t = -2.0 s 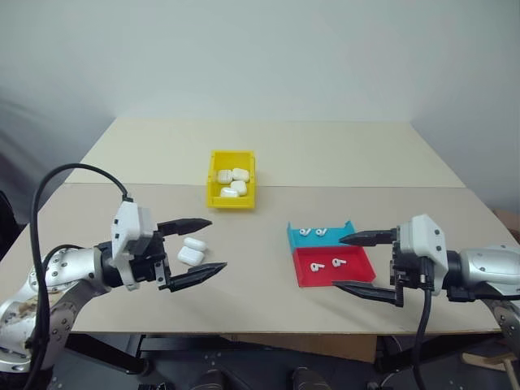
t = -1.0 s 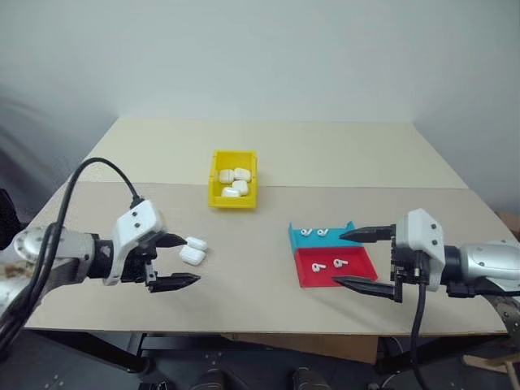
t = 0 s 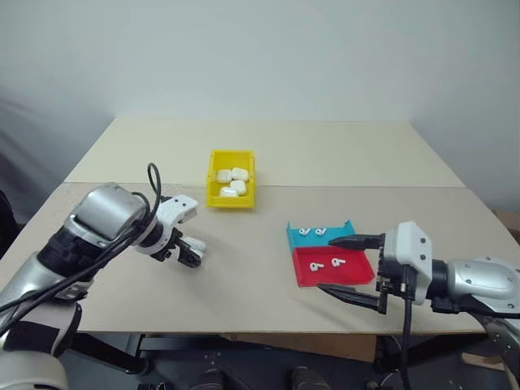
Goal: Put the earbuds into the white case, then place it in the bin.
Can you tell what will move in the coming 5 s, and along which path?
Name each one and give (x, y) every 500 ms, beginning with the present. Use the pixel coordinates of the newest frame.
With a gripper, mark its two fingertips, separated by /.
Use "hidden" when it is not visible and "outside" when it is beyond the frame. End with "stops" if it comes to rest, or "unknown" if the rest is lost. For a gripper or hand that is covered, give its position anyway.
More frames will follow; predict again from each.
white earbud charging case: (192, 252) (192, 252) (199, 244) (235, 206) (256, 222) (261, 228) (261, 230) (266, 226) (283, 217) (290, 215) (292, 216)
white earbud: (317, 266) (317, 266) (317, 266) (317, 266) (317, 266) (317, 267) (316, 267) (316, 239) (321, 176) (296, 196) (295, 197)
left gripper: (184, 241)/(200, 262) (185, 245)/(199, 262) (193, 240)/(206, 256) (229, 204)/(250, 224) (255, 214)/(271, 247) (260, 219)/(275, 256) (260, 220)/(275, 258) (265, 217)/(280, 254) (281, 208)/(297, 247) (289, 207)/(303, 246) (290, 209)/(305, 247)
right gripper: (327, 242)/(316, 285) (326, 241)/(314, 283) (324, 238)/(313, 279) (328, 228)/(318, 267) (321, 247)/(318, 273) (317, 258)/(316, 274) (315, 262)/(314, 272) (317, 235)/(314, 242) (321, 172)/(312, 181) (296, 191)/(287, 201) (296, 193)/(286, 204)

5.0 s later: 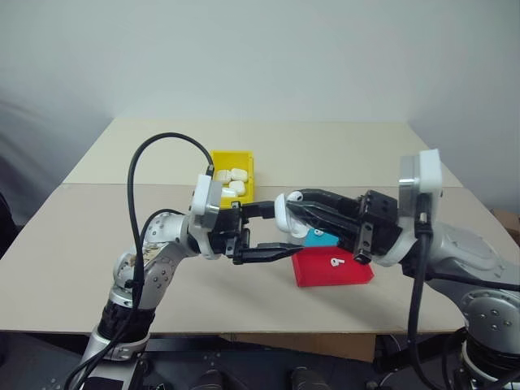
white earbud charging case: (292, 216) (288, 218) (277, 207) (265, 198) (257, 199) (253, 197) stops
white earbud: (295, 197) (292, 208) (280, 198) (269, 188) (260, 188) (255, 187) stops
left gripper: (290, 209)/(305, 247) (288, 210)/(303, 247) (275, 199)/(292, 234) (262, 191)/(282, 225) (254, 191)/(275, 224) (249, 189)/(271, 223) stops
right gripper: (296, 193)/(286, 204) (297, 187)/(283, 215) (310, 188)/(299, 219) (314, 205)/(316, 228) (305, 215)/(311, 234) (296, 225)/(302, 237) (296, 227)/(301, 237) (296, 226)/(305, 239) (296, 225)/(306, 241) (299, 228)/(306, 239) (302, 230)/(308, 239)

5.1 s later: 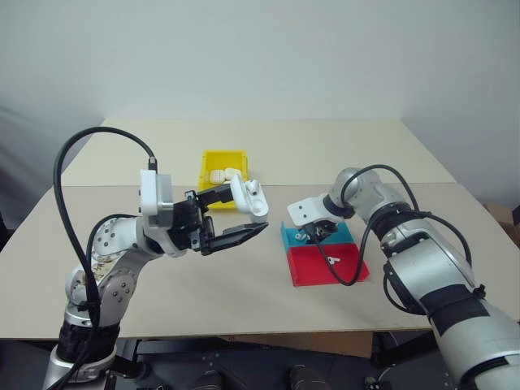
white earbud charging case: (249, 198) (249, 198) (249, 198) (252, 193) (274, 197) (278, 196) (279, 196) (280, 196) (286, 195) (291, 195) (285, 181)
white earbud: (253, 187) (252, 187) (252, 187) (256, 182) (278, 187) (282, 187) (283, 185) (284, 186) hidden hidden hidden
white earbud: (301, 236) (300, 236) (299, 236) (310, 210) (316, 171) (295, 178) (285, 198) (288, 202) hidden hidden hidden
left gripper: (246, 189)/(269, 223) (246, 190)/(269, 223) (245, 190)/(268, 223) (249, 185)/(271, 220) (271, 189)/(290, 226) (276, 189)/(293, 224) (277, 188)/(294, 223) (279, 188)/(295, 223) (282, 187)/(298, 220) (286, 186)/(302, 216) (277, 173)/(296, 197)
right gripper: (303, 231)/(309, 239) (300, 231)/(305, 239) (297, 232)/(301, 239) (310, 204)/(307, 212) (318, 159)/(314, 166) (298, 164)/(293, 171) (290, 188)/(285, 196) (304, 197)/(297, 210) (305, 187)/(299, 197) (306, 177)/(301, 184) (312, 173)/(309, 177)

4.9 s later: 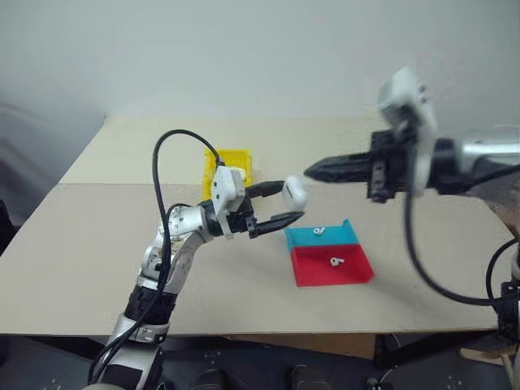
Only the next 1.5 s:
white earbud charging case: (295, 194) (249, 143) (233, 160) (230, 175)
left gripper: (288, 184)/(305, 213) (238, 142)/(263, 153) (221, 160)/(245, 162) (214, 161)/(249, 160)
right gripper: (307, 169)/(303, 173) (327, 185)/(325, 187) (325, 186)/(322, 188) (330, 195)/(327, 197)

